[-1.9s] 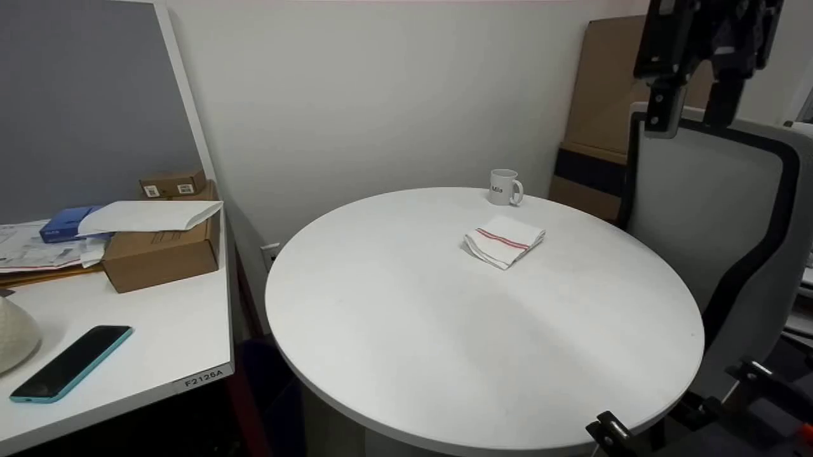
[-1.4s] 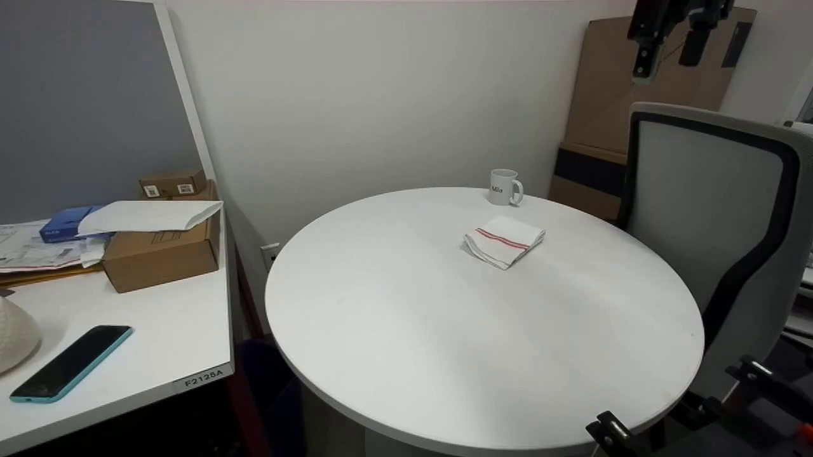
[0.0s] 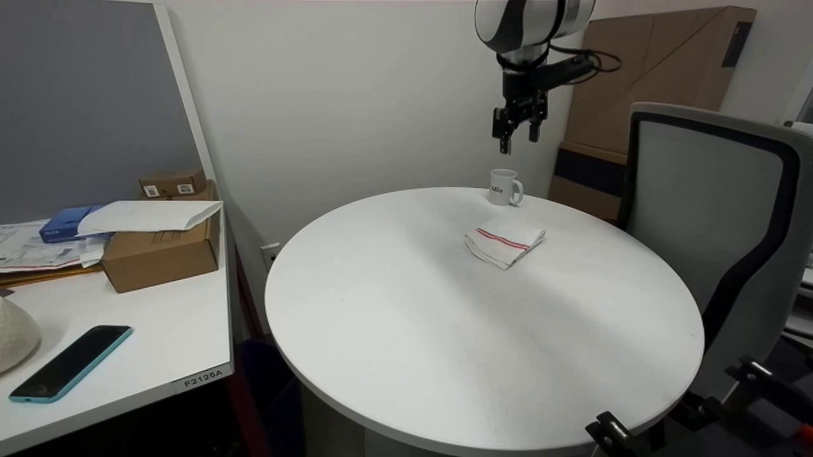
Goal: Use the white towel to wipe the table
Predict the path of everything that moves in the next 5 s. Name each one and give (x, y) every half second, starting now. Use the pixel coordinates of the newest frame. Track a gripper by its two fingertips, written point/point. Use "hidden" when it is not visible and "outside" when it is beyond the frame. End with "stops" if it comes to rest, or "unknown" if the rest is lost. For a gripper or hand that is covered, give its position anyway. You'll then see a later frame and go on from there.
gripper: (533, 142)/(507, 156) (524, 172)/(496, 183) (520, 197)/(490, 207) (524, 214)/(493, 222) (525, 224)/(493, 230) (519, 232)/(500, 236) (514, 239)/(514, 240) (512, 239)/(512, 239) (496, 242)/(496, 243) stops

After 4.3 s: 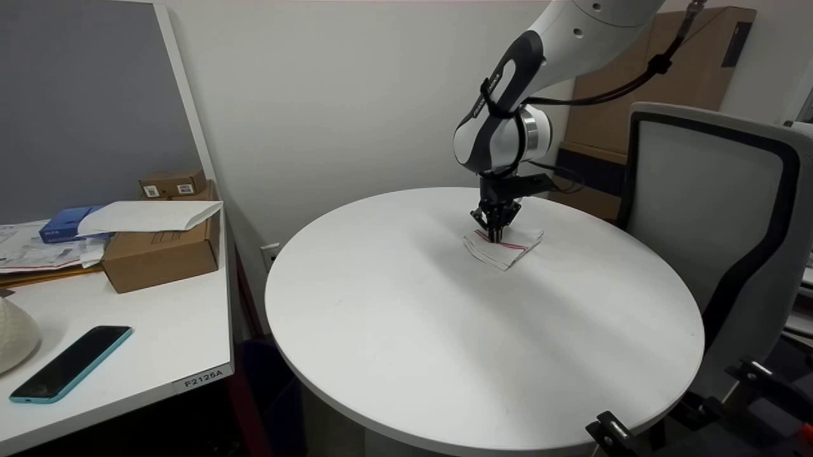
white towel with red stripe: (503, 242) (494, 247) (485, 251) (481, 269) (511, 282) (560, 281) (584, 272) (560, 259) stops
gripper: (497, 242)/(495, 243) (495, 243)/(494, 243) (478, 251)/(478, 252) (470, 268)/(470, 269) (501, 281)/(501, 281) (554, 278)/(554, 278) (574, 267)/(573, 268) (508, 236)/(508, 236) (470, 225)/(469, 225) (486, 210)/(486, 210) (517, 207)/(516, 207)

